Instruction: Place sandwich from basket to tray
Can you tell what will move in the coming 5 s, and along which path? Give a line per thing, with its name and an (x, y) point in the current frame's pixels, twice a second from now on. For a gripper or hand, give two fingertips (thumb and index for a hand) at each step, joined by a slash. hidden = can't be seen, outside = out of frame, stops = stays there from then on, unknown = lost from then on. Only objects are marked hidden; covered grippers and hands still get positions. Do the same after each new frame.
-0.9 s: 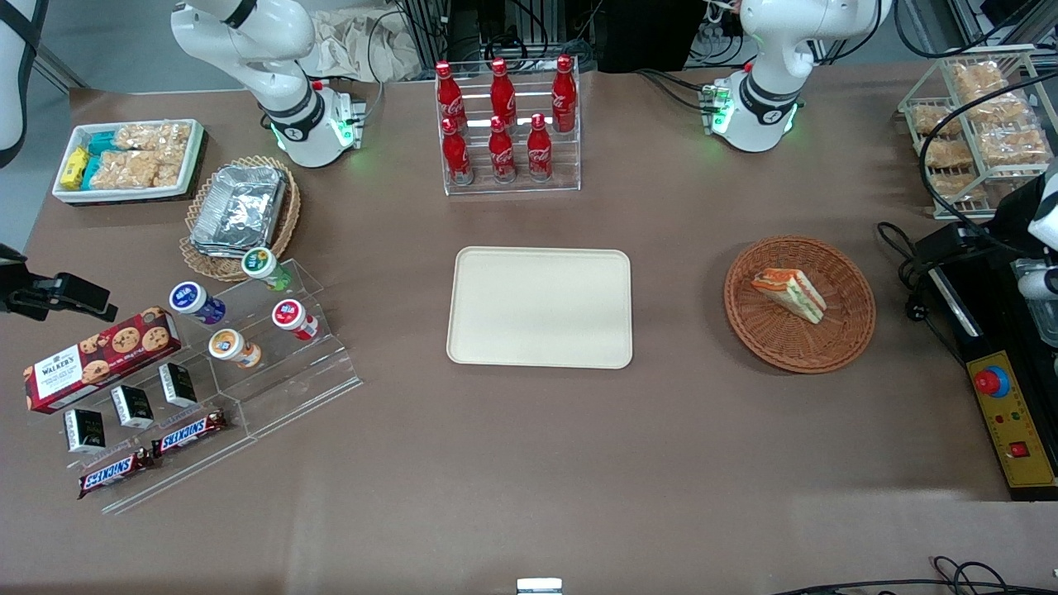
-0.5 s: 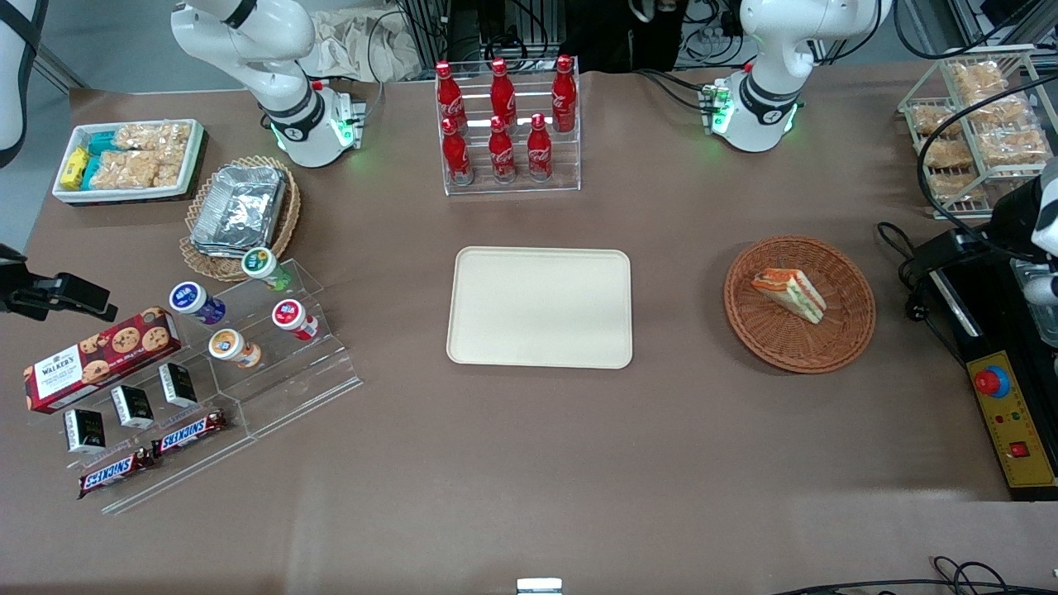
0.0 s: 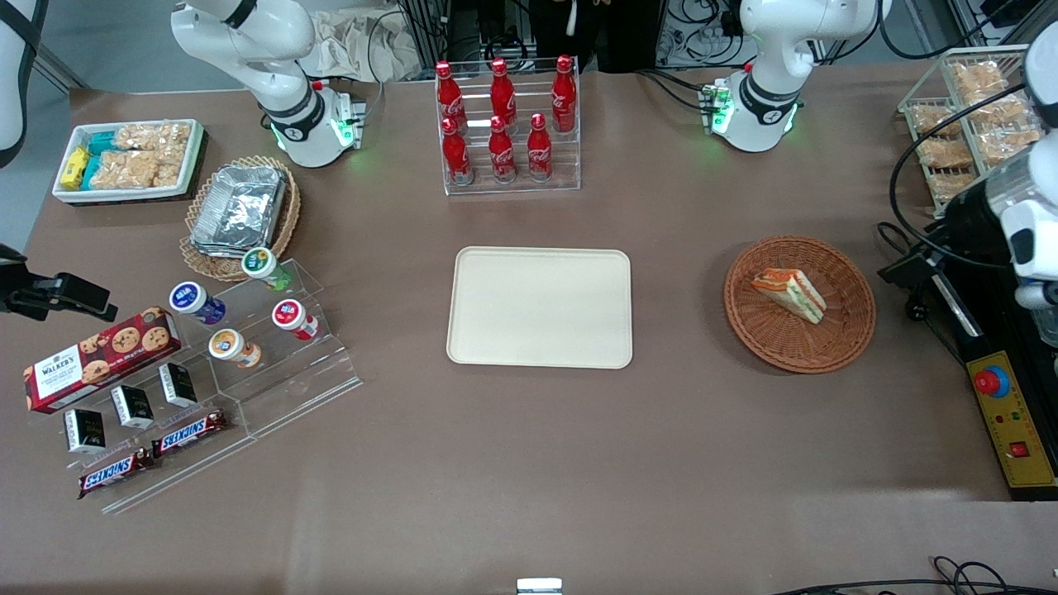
wrapped triangular sandwich: (792, 293) (792, 293) (792, 293) (792, 293) (792, 293) (792, 293) (797, 290) (802, 272) (772, 242) (732, 225) (639, 279)
human hand on the left: outside outside (658, 8)/(661, 21) (653, 8)/(655, 21) (593, 8)/(596, 22) (568, 11)/(572, 26) (574, 27)/(577, 44) (578, 34)/(582, 51) (557, 21)/(560, 37) (543, 9)/(545, 24) (571, 3)/(572, 16)
human hand on the right: outside outside (663, 2)/(666, 15) (656, 2)/(659, 13) (593, 2)/(591, 13) (567, 3)/(562, 17) (572, 16)/(568, 35) (576, 23)/(573, 41) (556, 11)/(553, 28) (544, 2)/(541, 16) (577, 2)/(575, 11)
gripper: (885, 279)/(926, 238) (842, 269)/(866, 227) (823, 285)/(833, 242) (806, 299)/(812, 258) (793, 300)/(798, 263) (786, 307)/(790, 275) (787, 304)/(789, 289) (815, 267)/(821, 257) (838, 203)/(850, 194) (715, 192)/(730, 188) (627, 250)/(640, 250)

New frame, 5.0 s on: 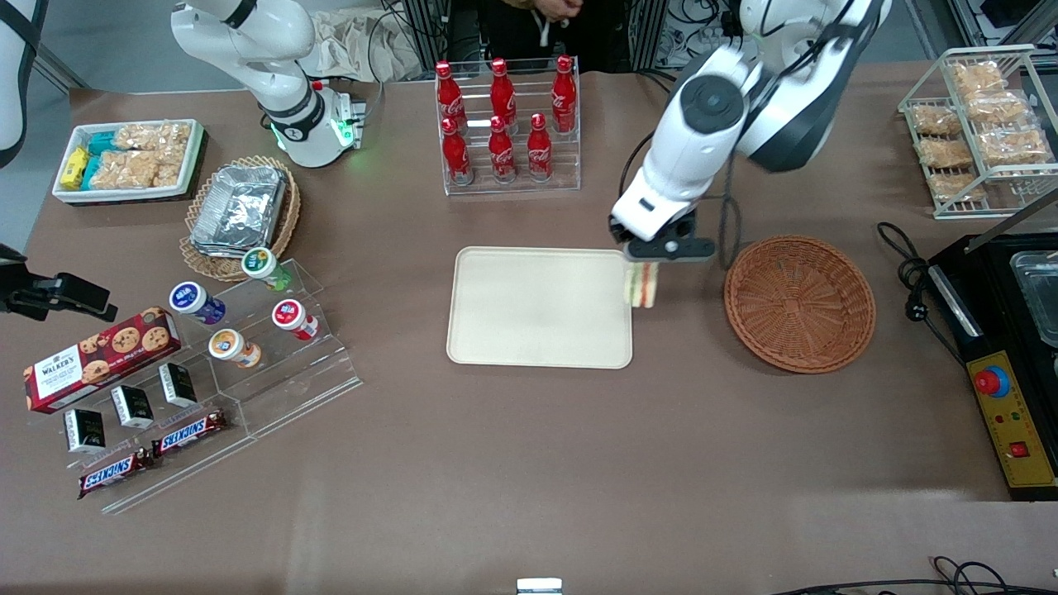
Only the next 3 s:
wrapped triangular sandwich: (641, 278) (614, 293) stops
human hand on the left: (569, 3)/(569, 17) (601, 4)/(604, 16) (635, 12)/(637, 25) (658, 17)/(658, 30) (671, 18)/(670, 32) (668, 15)/(668, 30) outside
human hand on the right: (574, 2)/(572, 12) (612, 2)/(610, 9) (638, 3)/(635, 17) (657, 6)/(653, 21) (671, 7)/(666, 22) (677, 8)/(675, 23) (683, 17)/(691, 31)
gripper: (632, 247)/(645, 247) (607, 270)/(619, 271) (601, 279)/(612, 279) (591, 284)/(623, 284) (588, 294)/(632, 288) (658, 260)/(714, 235) (824, 236)/(893, 224)

